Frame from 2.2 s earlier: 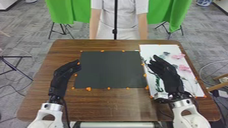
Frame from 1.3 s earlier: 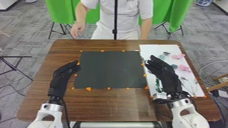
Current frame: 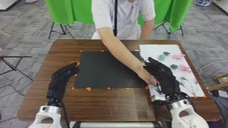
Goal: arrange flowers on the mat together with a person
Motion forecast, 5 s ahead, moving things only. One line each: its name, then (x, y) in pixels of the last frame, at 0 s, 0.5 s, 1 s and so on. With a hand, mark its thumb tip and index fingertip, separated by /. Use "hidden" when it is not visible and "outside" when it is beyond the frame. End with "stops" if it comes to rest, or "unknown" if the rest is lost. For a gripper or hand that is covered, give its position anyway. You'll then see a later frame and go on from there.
green leafy sprig: (159, 86) (135, 79) (102, 71) (89, 75) (90, 77) stops
left robot hand: (79, 70)/(77, 63) (80, 69)/(77, 63) (79, 69)/(76, 62) (76, 67)/(72, 60) (72, 66)/(69, 60) (69, 67)/(67, 62) (69, 68)/(67, 63) (71, 69)/(69, 64) (73, 70)/(70, 64) stops
right robot hand: (144, 66)/(149, 58) (144, 66)/(149, 57) (145, 65)/(150, 57) (145, 65)/(150, 57) (145, 66)/(149, 58) (143, 68)/(147, 59) (155, 70)/(160, 62) (177, 73)/(183, 67) (189, 77)/(196, 73) (187, 84)/(194, 81) (186, 84)/(192, 82)
person's hand: (155, 80)/(156, 85) (134, 70)/(133, 75) (102, 63)/(101, 68) (92, 68)/(90, 74) (90, 66)/(88, 72) (89, 47)/(87, 51) outside outside outside outside outside

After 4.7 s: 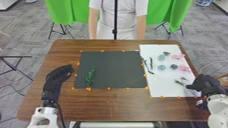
sprig with yellow-green buds: (187, 85) (185, 82) (164, 65) (117, 64) (109, 71) (103, 76) (107, 77) stops
right robot hand: (186, 87)/(193, 84) (186, 82)/(191, 81) (166, 66)/(172, 68) (121, 66)/(126, 69) (113, 72)/(117, 75) (106, 77)/(110, 79) (105, 76)/(109, 78) (104, 76)/(108, 78) (105, 77)/(108, 78) (103, 78)/(108, 76) (99, 81)/(106, 74)

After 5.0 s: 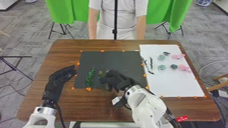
dark green forked sprig: (148, 65) (148, 65) (148, 65) (148, 65) (148, 65) (148, 65) (148, 65) (144, 68) (136, 74) (129, 78) (128, 78)
left robot hand: (77, 71)/(74, 65) (77, 71)/(75, 65) (77, 71)/(75, 65) (77, 71)/(75, 65) (77, 71)/(75, 64) (77, 70)/(75, 64) (75, 69)/(72, 63) (73, 68)/(70, 62) stops
right robot hand: (99, 80)/(106, 74) (98, 87)/(103, 83) (101, 88)/(105, 86) (108, 84)/(112, 81) (135, 67)/(139, 61) (157, 62)/(163, 54) (165, 65)/(174, 55) (166, 64)/(175, 55) (166, 64)/(175, 55) (167, 64)/(175, 55) (166, 66)/(173, 56)
person's hand: outside outside outside outside outside (94, 35)/(92, 39) (111, 44)/(110, 48) (126, 56)/(126, 61) (126, 66)/(124, 69) (126, 75)/(123, 76) outside

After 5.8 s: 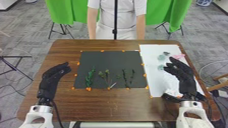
light blue flower: (162, 67) (162, 67) (162, 67) (162, 67) (161, 69) (154, 63) (100, 54) (93, 61) (85, 68) (79, 73) (81, 75)
left robot hand: (71, 69)/(68, 63) (71, 69)/(68, 63) (71, 69)/(68, 63) (71, 69)/(68, 62) (64, 68)/(62, 62) (48, 71)/(45, 64) (45, 75)/(41, 69) (49, 73)/(45, 66) (53, 71)/(49, 64) (56, 69)/(52, 62) (57, 69)/(53, 62)
right robot hand: (164, 68)/(170, 58) (162, 68)/(167, 59) (161, 68)/(164, 60) (160, 70)/(162, 64) (161, 71)/(161, 66) (155, 66)/(155, 61) (102, 56)/(99, 50) (95, 62)/(92, 57) (88, 69)/(84, 64) (82, 74)/(77, 70) (84, 75)/(78, 70)

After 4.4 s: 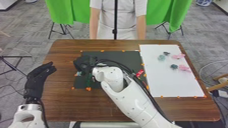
light blue flower: (79, 73) (80, 74) (83, 76) (85, 76) stops
dark blue flower: (174, 66) (174, 66) (174, 66) (174, 66) hidden hidden hidden (174, 66) (145, 64) (109, 61) (92, 65)
left robot hand: (56, 69)/(52, 62) (57, 69)/(53, 62) (56, 69)/(52, 62) (56, 70)/(52, 63) (59, 70)/(55, 64) (66, 69)/(63, 63) (67, 68)/(64, 61) (66, 67)/(63, 61) (65, 67)/(61, 60) (65, 67)/(60, 60) (64, 67)/(59, 60)
right robot hand: (82, 74)/(77, 70) (83, 75)/(78, 70) (85, 74)/(78, 70) (93, 59)/(90, 53) (137, 26)/(137, 20) (162, 61)/(166, 54) (165, 70)/(177, 59) (169, 72)/(183, 60) (168, 72)/(182, 61) (166, 72)/(178, 61) (166, 72)/(176, 62)
person's hand: outside outside outside outside outside outside (100, 37)/(98, 42) (147, 47)/(150, 54) (135, 49)/(138, 58) (106, 49)/(106, 60) (92, 53)/(90, 62)

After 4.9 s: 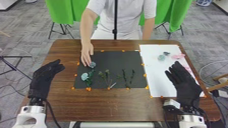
pink flower: (185, 68) (185, 68) (185, 68) (185, 68) (185, 68) (185, 68) (182, 69) (174, 62) (162, 52) (112, 59) (99, 64)
right robot hand: (166, 72)/(176, 62) (165, 72)/(175, 63) (165, 72)/(175, 63) (177, 68)/(183, 59) (186, 66)/(191, 58) (186, 68)/(190, 62) (184, 70)/(187, 65) (177, 65)/(178, 60) (166, 54)/(166, 49) (116, 59)/(113, 53) (103, 63)/(99, 58)
person's hand: (92, 54)/(90, 65) (91, 47)/(89, 53) outside outside outside outside outside outside outside outside outside

